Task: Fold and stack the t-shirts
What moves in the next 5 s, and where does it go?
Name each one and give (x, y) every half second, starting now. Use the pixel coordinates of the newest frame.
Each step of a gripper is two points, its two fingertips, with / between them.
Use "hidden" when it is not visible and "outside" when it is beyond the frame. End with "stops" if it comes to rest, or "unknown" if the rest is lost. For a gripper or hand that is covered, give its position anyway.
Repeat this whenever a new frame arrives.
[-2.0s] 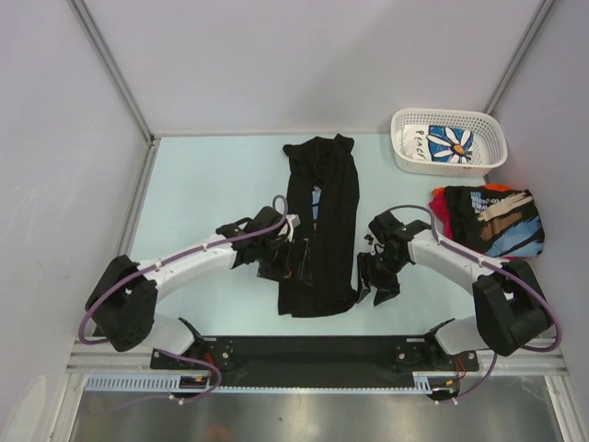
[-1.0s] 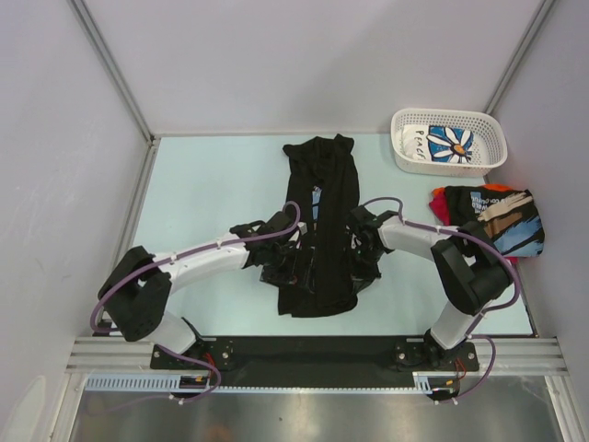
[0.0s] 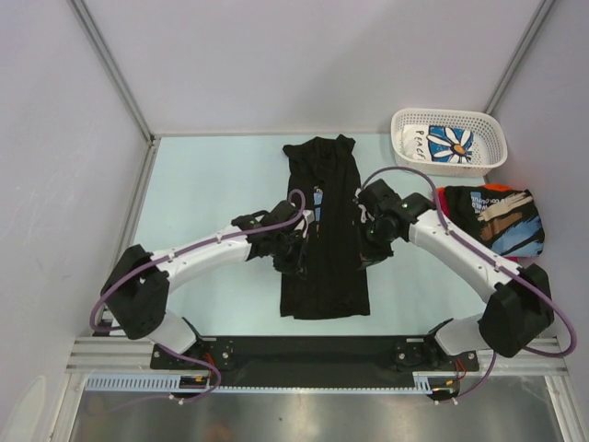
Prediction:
robot's left gripper: (306, 277)/(306, 277) (322, 293)/(322, 293) (309, 307)/(309, 307) (277, 253)/(304, 257) (256, 309)/(280, 301) (278, 306)/(301, 297) (282, 298)/(306, 291) (282, 298)/(306, 292) (281, 298)/(306, 292) (281, 298)/(301, 293) (294, 300)/(294, 300)
robot's right gripper: (358, 268)/(358, 268) (358, 304)/(358, 304) (366, 313)/(366, 313) (371, 266)/(378, 267) (372, 308)/(380, 311) (365, 312)/(373, 315) (357, 300)/(369, 305) (360, 291)/(380, 301) (351, 298)/(365, 313) (342, 299)/(352, 308) (360, 301)/(360, 301)

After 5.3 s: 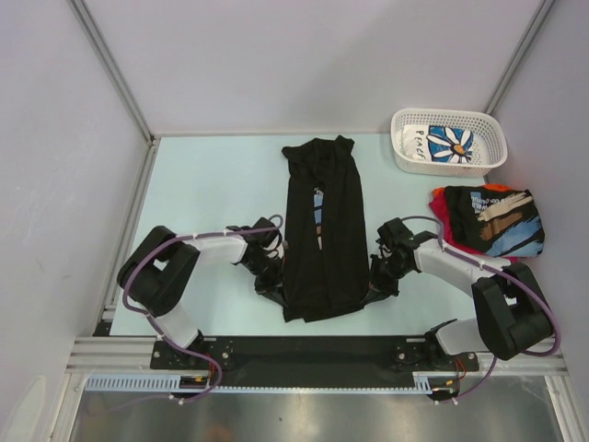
black t-shirt: (325, 231) (325, 232) (326, 233) (326, 232) (325, 223) (326, 207) (325, 200) (324, 196) stops
robot's left gripper: (286, 304)/(286, 304) (277, 301)/(303, 297) (286, 325)/(311, 315) (311, 319)/(311, 319) (299, 300)/(299, 300) (305, 256)/(305, 256) (298, 238)/(298, 238) (297, 218)/(297, 218) (291, 220)/(303, 218) (282, 214)/(308, 210) (290, 206)/(290, 206)
robot's right gripper: (363, 302)/(363, 302) (360, 305)/(360, 305) (359, 304)/(359, 304) (356, 300)/(356, 300) (351, 284)/(351, 284) (349, 260)/(349, 260) (346, 229)/(346, 229) (342, 209)/(342, 209) (344, 209)/(344, 209) (347, 184)/(358, 187) (356, 182)/(356, 182)

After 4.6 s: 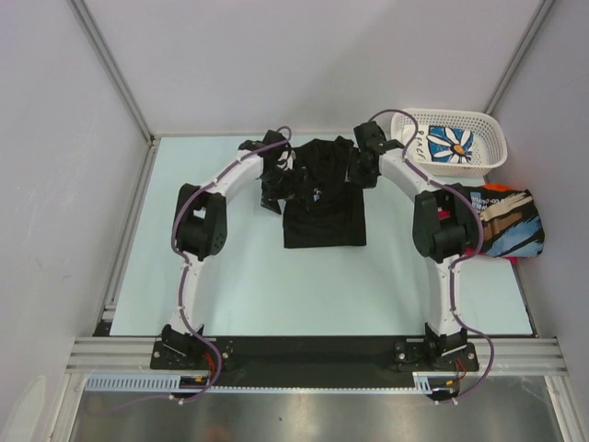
robot's left gripper: (282, 212)/(307, 208) (289, 213)/(289, 213) (288, 228)/(288, 228) (295, 217)/(295, 217) (302, 188)/(302, 188) (278, 196)/(278, 196) (254, 212)/(277, 203) (271, 239)/(290, 225) (287, 234)/(307, 222) stops
robot's right gripper: (348, 184)/(360, 187) (354, 187)/(354, 187) (346, 209)/(346, 209) (339, 210)/(339, 210) (330, 189)/(330, 189) (354, 186)/(354, 186) (396, 206)/(401, 209) (359, 233)/(364, 240) (352, 224)/(357, 230) (363, 235)/(368, 241) (364, 238)/(369, 244)

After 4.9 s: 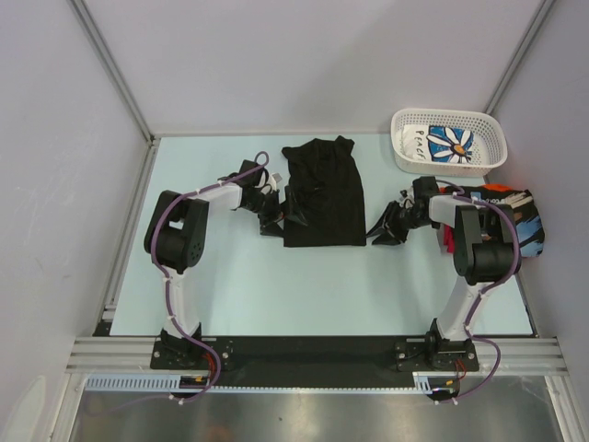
black t-shirt: (324, 195) (324, 195) (324, 195) (323, 190) (322, 175) (322, 170) stops
robot's left gripper: (286, 236)/(306, 224) (286, 237)/(306, 225) (293, 240)/(293, 240) (288, 225)/(288, 225) (294, 186)/(294, 186) (295, 167)/(295, 167) (290, 160)/(290, 160) (287, 158)/(301, 141) (292, 151)/(292, 151) (297, 146)/(297, 146) (299, 154)/(299, 154)
robot's right gripper: (366, 236)/(372, 242) (359, 235)/(365, 240) (362, 239)/(362, 239) (365, 226)/(365, 226) (363, 195)/(363, 195) (358, 159)/(358, 159) (351, 153)/(351, 153) (349, 140)/(359, 146) (349, 146)/(349, 146) (333, 134)/(333, 134) (343, 149)/(343, 149)

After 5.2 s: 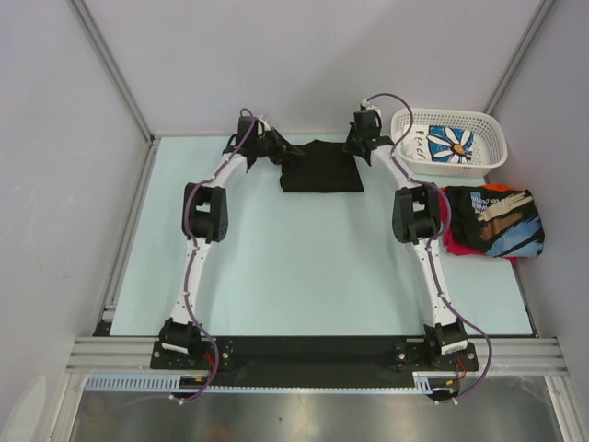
black t-shirt: (320, 167) (320, 167) (320, 167) (320, 167) (320, 167) (320, 167) (320, 167) (321, 167) (321, 182) (319, 230) (319, 236)
robot's left gripper: (303, 154)/(304, 154) (280, 149)/(292, 132) (265, 208)/(279, 189) (263, 208)/(278, 189) (262, 180)/(280, 166) (265, 193)/(284, 181) (268, 194)/(286, 181) (292, 188)/(307, 175) (303, 199)/(303, 199) (289, 262)/(299, 257) (275, 234)/(299, 229)
robot's right gripper: (349, 148)/(349, 148) (352, 140)/(364, 144) (378, 177)/(385, 189) (365, 173)/(370, 184) (335, 195)/(345, 201) (337, 211)/(351, 214) (345, 208)/(356, 216) (357, 195)/(367, 203) (369, 185)/(379, 193) (368, 190)/(379, 197) (393, 207)/(404, 217)

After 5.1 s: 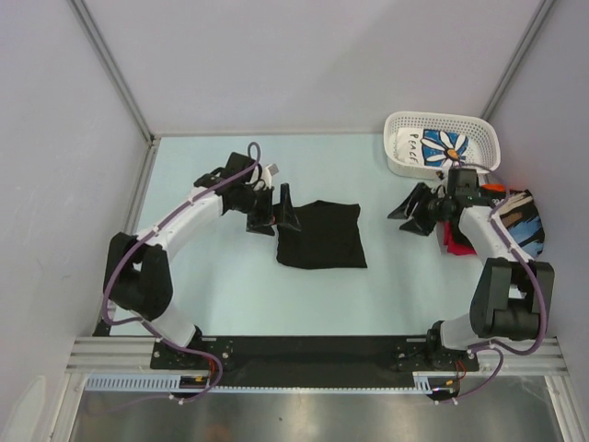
black t-shirt: (319, 236) (319, 236) (319, 236) (319, 235) (316, 232) (359, 210) (370, 212) stops
robot's left gripper: (275, 233)/(299, 228) (269, 230)/(293, 225) (268, 227)/(293, 222) (267, 222)/(292, 218) (267, 219)/(292, 215) (270, 217)/(295, 212) (272, 213)/(297, 208) (290, 212)/(312, 206) (312, 223)/(332, 214) (328, 219)/(348, 209) (336, 212)/(356, 202)
robot's right gripper: (389, 217)/(400, 227) (373, 257)/(381, 268) (360, 262)/(367, 274) (344, 248)/(350, 259) (343, 245)/(343, 245) (392, 206)/(392, 206) (395, 230)/(401, 233) (392, 233)/(414, 244) (399, 229)/(421, 240) (401, 219)/(422, 230) (392, 205)/(412, 216)

